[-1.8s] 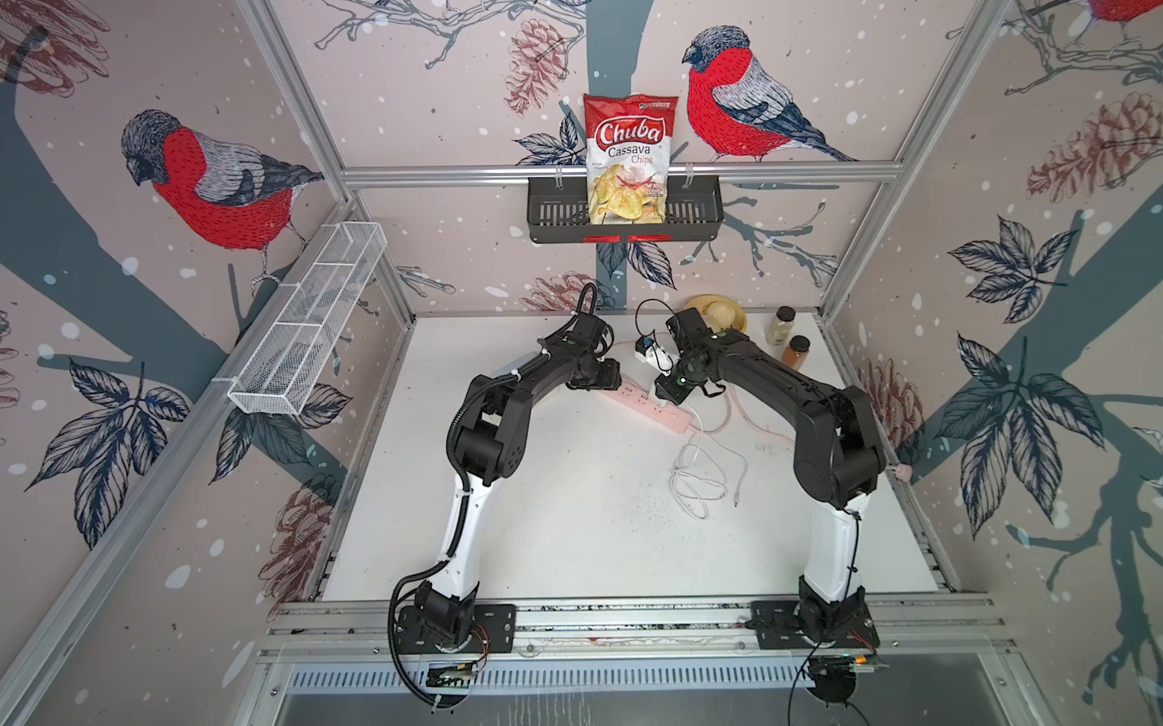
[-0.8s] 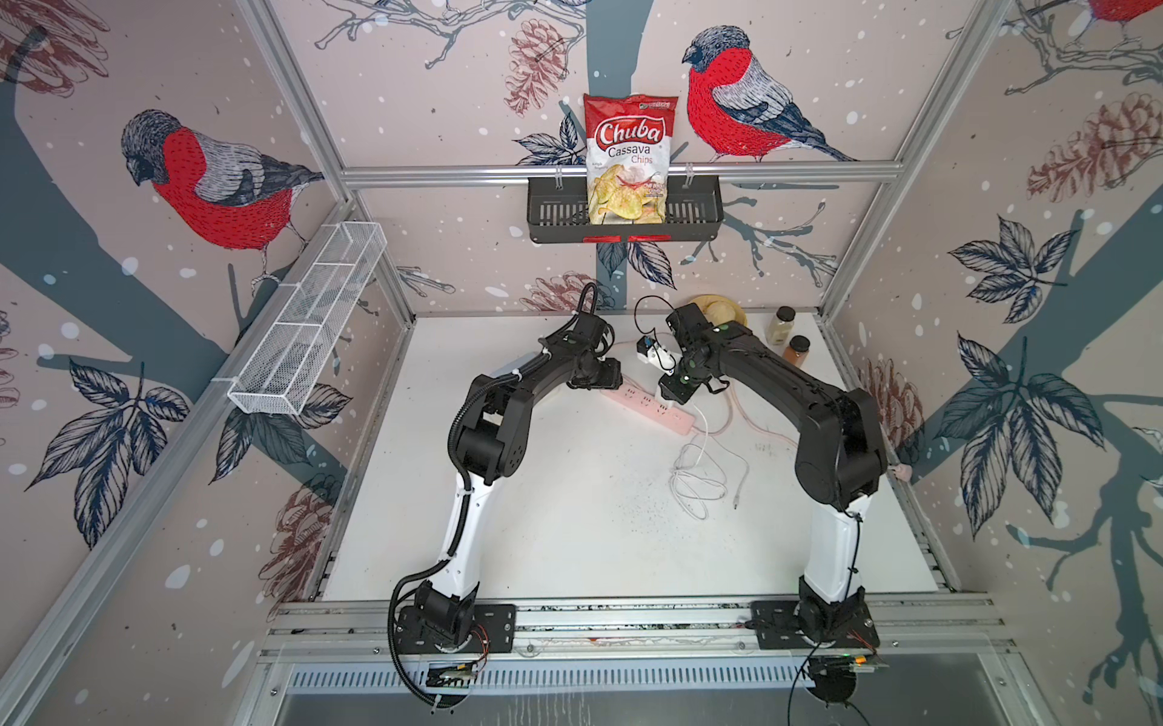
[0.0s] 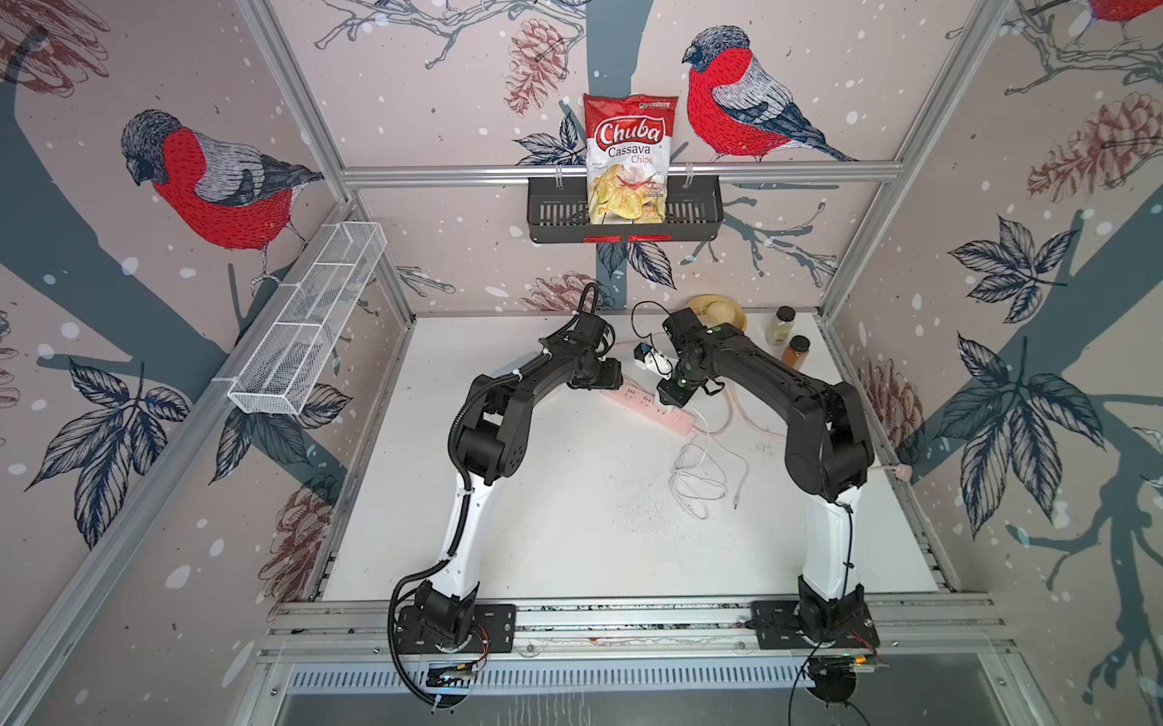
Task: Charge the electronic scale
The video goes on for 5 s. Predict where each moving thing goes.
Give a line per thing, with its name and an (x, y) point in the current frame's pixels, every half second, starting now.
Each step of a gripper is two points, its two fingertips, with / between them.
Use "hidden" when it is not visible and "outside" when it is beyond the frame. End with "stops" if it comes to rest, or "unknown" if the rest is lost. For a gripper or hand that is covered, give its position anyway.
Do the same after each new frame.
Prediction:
white electronic scale with blue top: (518, 388) (518, 388) (518, 388) (525, 394) (561, 414) (598, 430) stops
robot's left gripper: (600, 381)/(621, 382) (600, 386)/(621, 387) (563, 348)/(599, 347) (489, 361)/(523, 356) (542, 417)/(572, 410) (547, 442)/(573, 431) (557, 454)/(577, 436) (573, 443)/(586, 423) (558, 456)/(575, 435) (573, 455)/(583, 433) (578, 441)/(585, 428)
robot's right gripper: (662, 402)/(668, 395) (659, 412)/(665, 404) (648, 385)/(668, 368) (613, 375)/(643, 364) (592, 390)/(620, 389) (613, 405)/(636, 410) (613, 407)/(628, 410) (611, 417)/(622, 421) stops

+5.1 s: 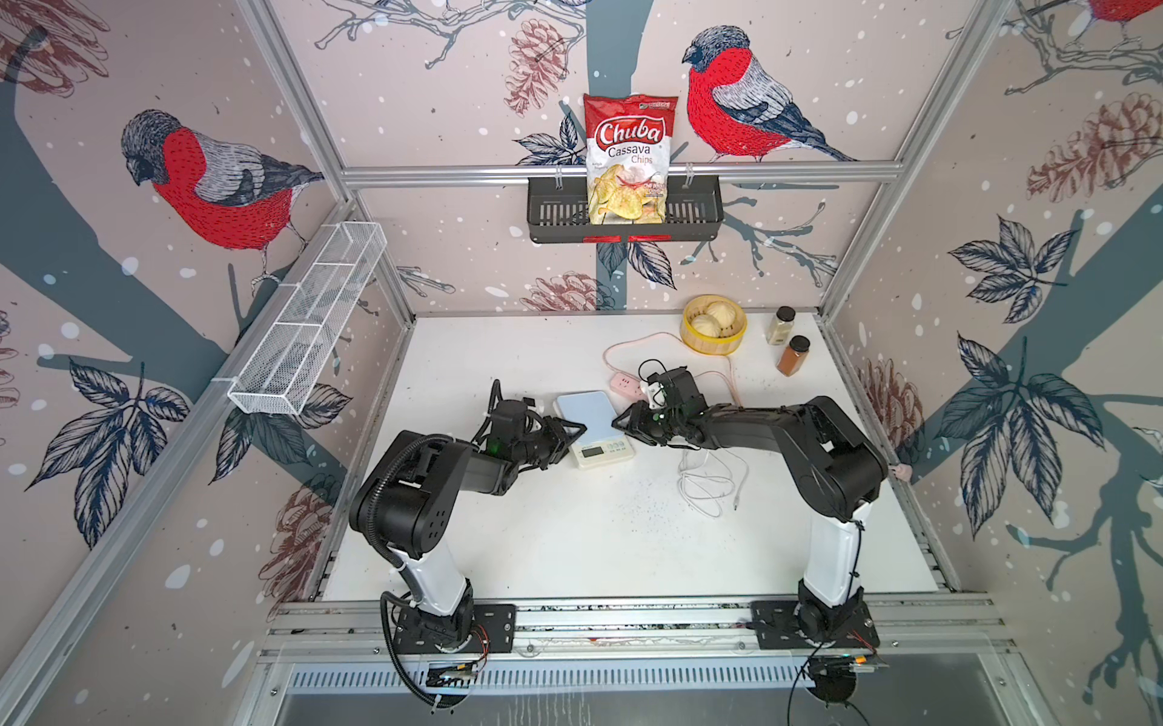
white electronic scale with blue top: (594, 428) (581, 401) (574, 390) (577, 393) (578, 397) (579, 393) (581, 377) (583, 358) (581, 402) (575, 431) (572, 432)
white charging cable: (709, 472) (709, 472) (709, 472) (709, 472) (709, 472) (709, 469) (706, 455) (705, 432) (705, 419) stops
robot's left gripper: (579, 438)/(585, 429) (565, 407)/(570, 403) (558, 393)/(563, 390) (560, 397)/(564, 395) (561, 401)/(565, 398) (562, 396)/(566, 394) (562, 380)/(565, 379) (563, 363)/(564, 361) (566, 420)/(570, 415) (546, 437)/(563, 426) (598, 377)/(620, 386)
robot's right gripper: (612, 423)/(622, 430) (656, 359)/(680, 368) (756, 471)/(768, 480) (741, 494)/(749, 499) (736, 496)/(745, 501) (740, 484)/(742, 485) (720, 421)/(721, 422) (700, 377)/(700, 377) (679, 375)/(679, 375) (677, 387)/(677, 387) (674, 386)/(674, 387)

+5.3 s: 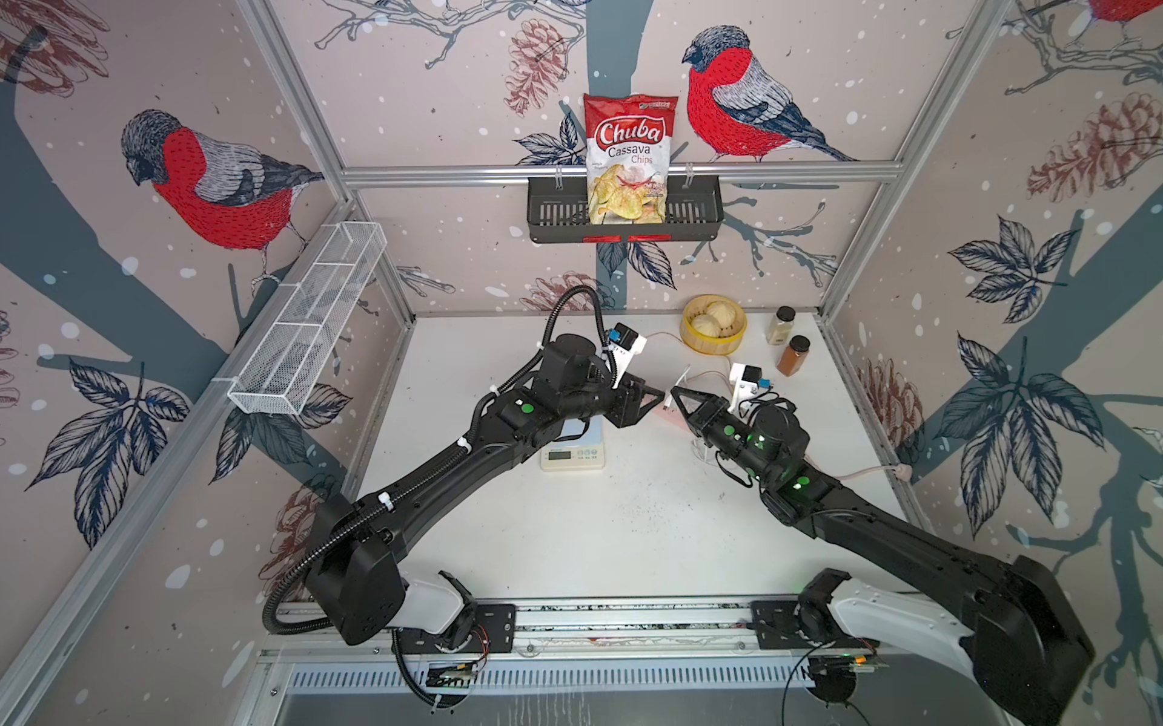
robot's left gripper: (644, 383)/(662, 395) (660, 394)/(676, 405) (666, 403)/(673, 408) (660, 407)/(662, 409) (656, 413)/(658, 416) (628, 395)/(655, 427) (527, 428)/(561, 421) (541, 443)/(563, 427) (556, 429)/(572, 411) (558, 438)/(573, 418) (548, 444)/(566, 425)
robot's right gripper: (674, 389)/(674, 389) (674, 391)/(675, 391) (673, 391)/(673, 392) (676, 389)/(682, 402) (655, 403)/(657, 405) (662, 407)/(663, 409) (630, 424)/(632, 426) (616, 437)/(618, 438) (602, 437)/(604, 439) (612, 444)/(613, 445) (648, 447)/(650, 448)

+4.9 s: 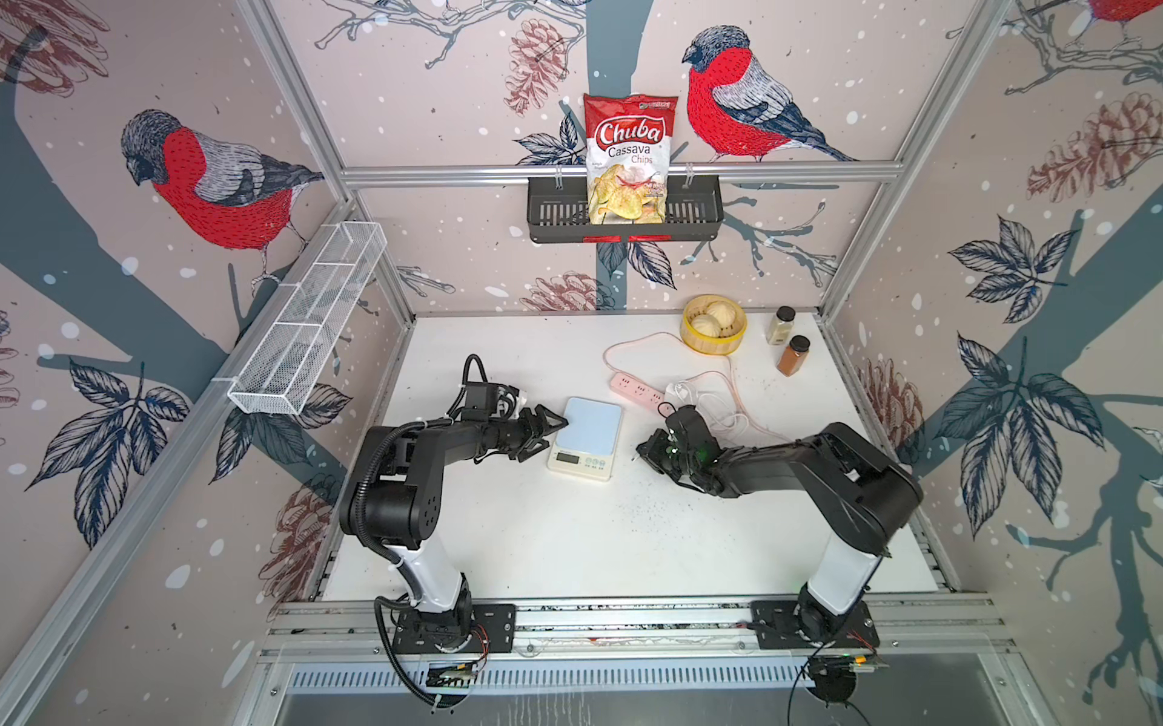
white electronic scale with blue top: (585, 437) (589, 434) (587, 427) (583, 417) (583, 369) (592, 335) (589, 319) stops
white charging cable: (709, 421) (700, 417) (700, 417) (701, 417) (713, 408) (716, 399) stops
robot's left gripper: (549, 443)/(566, 423) (560, 445)/(575, 429) (566, 437)/(577, 422) (563, 427)/(567, 422) (558, 379)/(560, 377) (568, 346)/(566, 344) stops
robot's right gripper: (639, 448)/(640, 450) (621, 431)/(623, 432) (618, 432)/(620, 433) (627, 429)/(629, 430) (670, 384)/(671, 385) (670, 346)/(670, 346) (659, 334)/(659, 335) stops

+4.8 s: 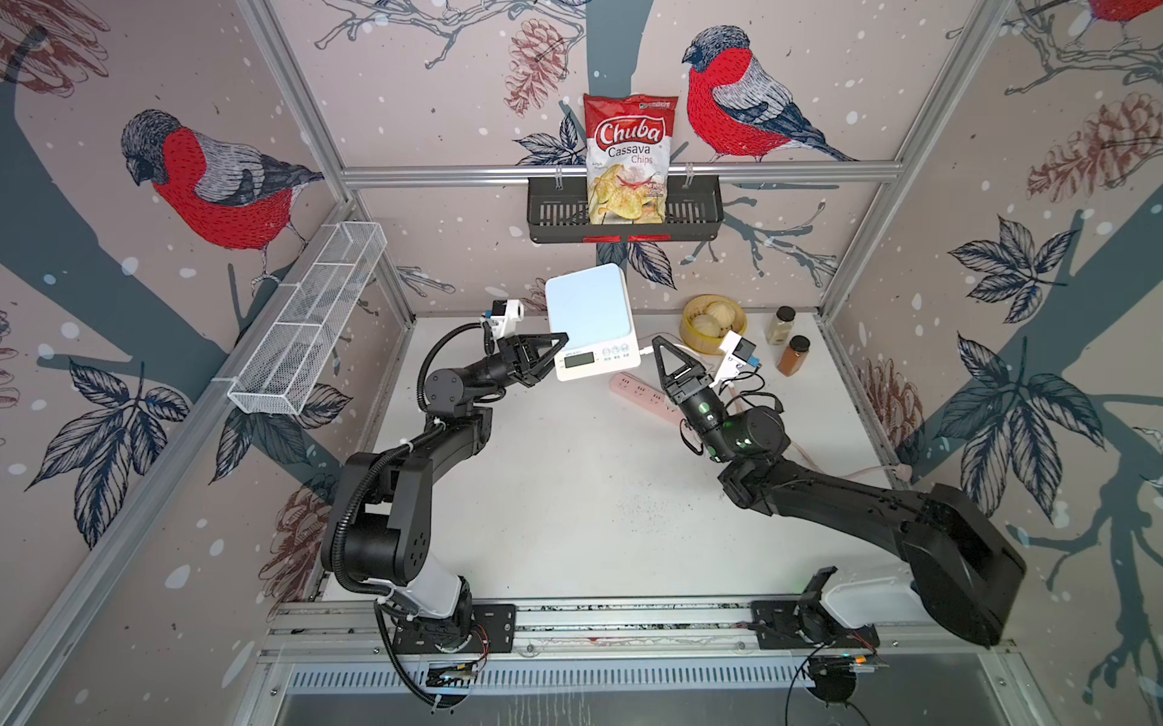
white electronic scale with blue top: (592, 321) (590, 321) (587, 318) (585, 317) (586, 323) (581, 328) (578, 329) (574, 327) (574, 339) (582, 370) (575, 384)
white charging cable: (712, 397) (711, 396) (709, 395) (707, 395) (703, 398) (697, 399) (695, 399) (691, 399) (683, 420) (683, 438) (683, 445)
robot's left gripper: (570, 342)/(567, 338) (569, 342)/(566, 338) (568, 340)/(564, 336) (566, 337)/(563, 334) (565, 337)/(564, 333) (560, 343)/(559, 339) (557, 346)/(556, 341) (553, 342)/(552, 337) (551, 343)/(553, 339) (558, 367)/(561, 364) (556, 386)/(560, 382)
robot's right gripper: (656, 339)/(656, 339) (652, 334)/(652, 334) (649, 332)/(649, 332) (644, 331)/(644, 332) (643, 349)/(644, 349) (638, 343)/(639, 343) (633, 347)/(634, 348) (625, 345)/(625, 346) (603, 373)/(619, 375) (624, 411)/(651, 392) (607, 435)/(629, 409)

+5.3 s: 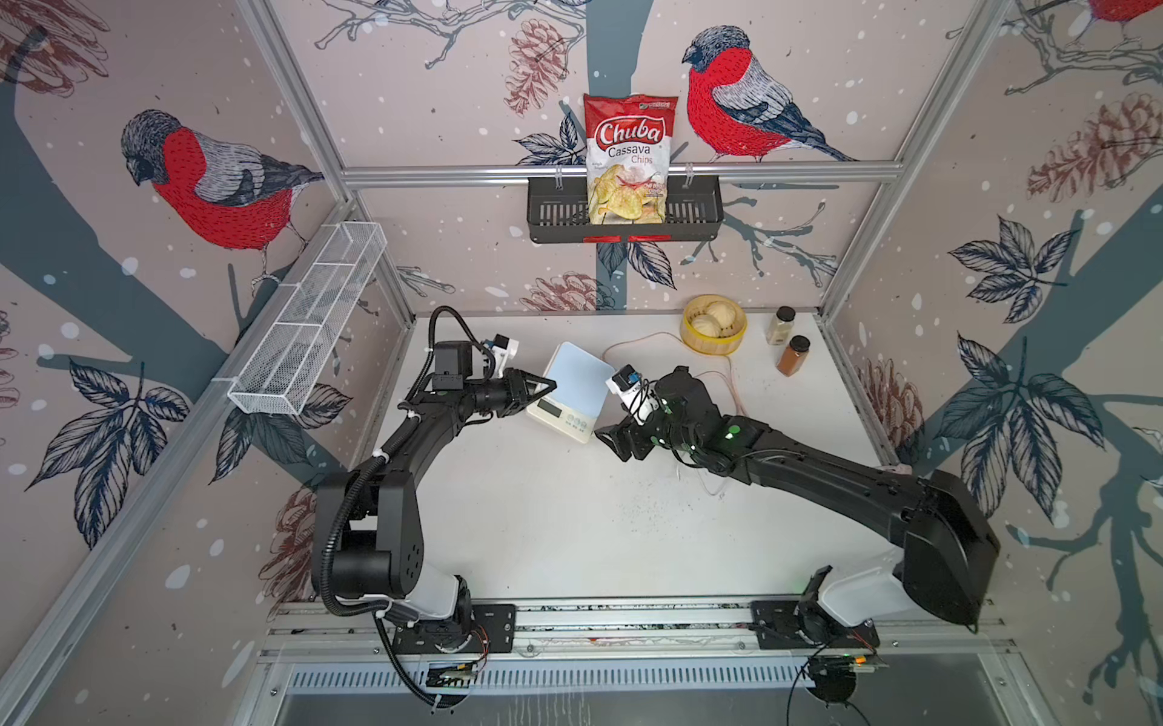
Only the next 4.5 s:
white electronic scale with blue top: (571, 392) (560, 402) (553, 395) (546, 400) (543, 412) stops
robot's left gripper: (549, 390)/(553, 386) (542, 406)/(546, 401) (528, 381)/(531, 376) (526, 402)/(531, 397) (493, 411)/(521, 391) (456, 389)/(498, 383) (451, 390)/(497, 390) (447, 382)/(492, 381) (446, 380)/(491, 379) (457, 412)/(500, 412)
robot's right gripper: (597, 431)/(622, 406) (596, 445)/(628, 437) (595, 464)/(632, 458) (588, 455)/(621, 440) (720, 376)/(764, 389) (781, 409)/(828, 427) (788, 411)/(834, 429) (788, 400)/(834, 417) stops

